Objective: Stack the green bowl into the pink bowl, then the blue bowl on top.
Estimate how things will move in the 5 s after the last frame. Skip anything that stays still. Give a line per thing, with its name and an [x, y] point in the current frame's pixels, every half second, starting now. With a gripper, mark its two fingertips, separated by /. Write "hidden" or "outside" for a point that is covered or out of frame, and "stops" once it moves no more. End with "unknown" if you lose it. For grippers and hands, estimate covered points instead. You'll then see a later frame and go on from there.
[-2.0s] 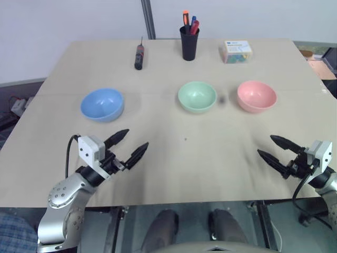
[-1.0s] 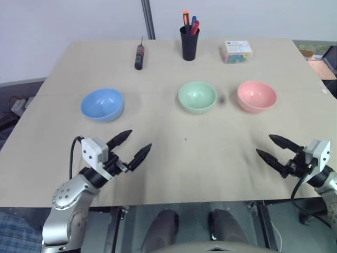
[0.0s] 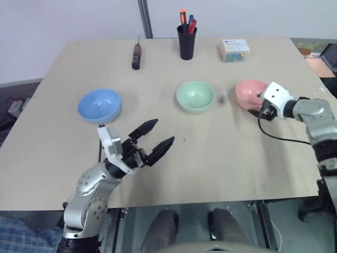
pink bowl: [255, 95] [255, 94] [222, 131] [192, 137] [191, 135] [188, 134] [185, 131] [179, 138] [179, 138] [176, 133] [179, 136]
green bowl: [195, 96] [195, 96] [193, 97] [196, 96] [196, 96] [194, 95] [191, 94] [191, 89] [180, 96] [176, 126] [179, 131]
blue bowl: [99, 106] [99, 106] [96, 107] [101, 105] [101, 105] [96, 105] [92, 107] [88, 108] [90, 107] [94, 106] [94, 106]
left gripper: [158, 119]/[174, 137] [156, 122]/[173, 139] [138, 132]/[155, 148] [135, 130]/[152, 147] [135, 128]/[152, 144] [125, 114]/[144, 126] [116, 111]/[136, 121] [116, 113]/[136, 122] [120, 111]/[140, 121] [127, 109]/[145, 120] [115, 105]/[134, 118]
right gripper: [258, 95]/[248, 110] [250, 102]/[243, 109] [229, 143]/[222, 152] [190, 143]/[193, 155] [194, 117]/[198, 147] [190, 92]/[184, 114] [187, 96]/[181, 111] [185, 99]/[181, 105] [182, 114]/[178, 122] [169, 128]/[173, 146] [203, 116]/[202, 139]

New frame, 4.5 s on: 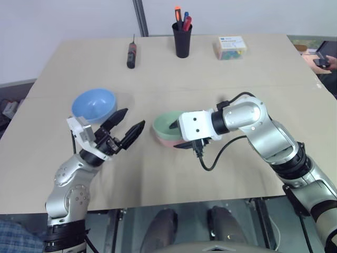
pink bowl: [176, 133] [179, 136] [182, 139] [184, 138] [186, 137] [199, 144] [199, 157] [198, 142] [185, 139] [189, 141] [186, 142]
green bowl: [176, 126] [179, 131] [182, 136] [184, 135] [186, 135] [203, 143] [202, 162] [199, 141] [184, 135] [190, 141] [187, 140]
blue bowl: [94, 106] [94, 106] [94, 106] [104, 105] [116, 105] [182, 99] [189, 112] [179, 97] [191, 90] [194, 102] [186, 133]
left gripper: [127, 109]/[145, 120] [115, 105]/[134, 118] [103, 102]/[123, 116] [109, 105]/[124, 114] [126, 110]/[134, 114] [184, 116]/[188, 123] [187, 131]/[189, 137] [182, 115]/[184, 121] [192, 110]/[195, 118] [192, 122]/[196, 131] [193, 128]/[187, 155]
right gripper: [169, 128]/[173, 146] [203, 116]/[202, 139] [236, 104]/[230, 132] [239, 104]/[232, 132] [241, 103]/[234, 132] [244, 109]/[238, 138] [245, 110]/[239, 138] stops

